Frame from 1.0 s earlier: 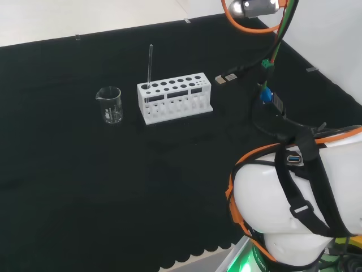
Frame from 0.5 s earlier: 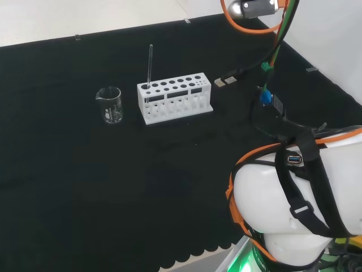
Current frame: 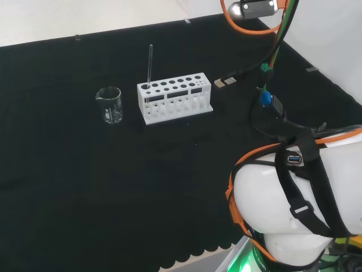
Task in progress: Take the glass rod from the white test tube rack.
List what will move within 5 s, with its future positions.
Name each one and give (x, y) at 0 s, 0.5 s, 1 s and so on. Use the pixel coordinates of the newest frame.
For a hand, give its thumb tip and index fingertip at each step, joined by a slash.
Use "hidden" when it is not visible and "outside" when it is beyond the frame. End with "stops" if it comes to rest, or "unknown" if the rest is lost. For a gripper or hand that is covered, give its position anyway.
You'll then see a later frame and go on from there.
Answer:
five-fingered robot hand: outside outside outside outside outside (128, 3)/(136, 0) (132, 13)/(138, 0) (134, 27)/(139, 11) (137, 39)/(140, 25) (140, 49)/(141, 36) (144, 59)/(142, 46)

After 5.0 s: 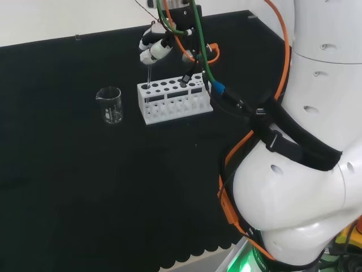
clear glass rod: (149, 80) (149, 80) (149, 80) (149, 80) (148, 81) (147, 81) (147, 79) (146, 72) (146, 62) (145, 54) (142, 43)
five-fingered robot hand: (144, 59)/(142, 46) (145, 60)/(143, 48) (146, 60)/(144, 50) (147, 61)/(145, 52) (147, 61)/(145, 52) (148, 60)/(145, 52) (147, 57)/(145, 49) (147, 49)/(145, 41) (146, 39)/(145, 32) (145, 31)/(144, 24) (143, 21)/(142, 14)

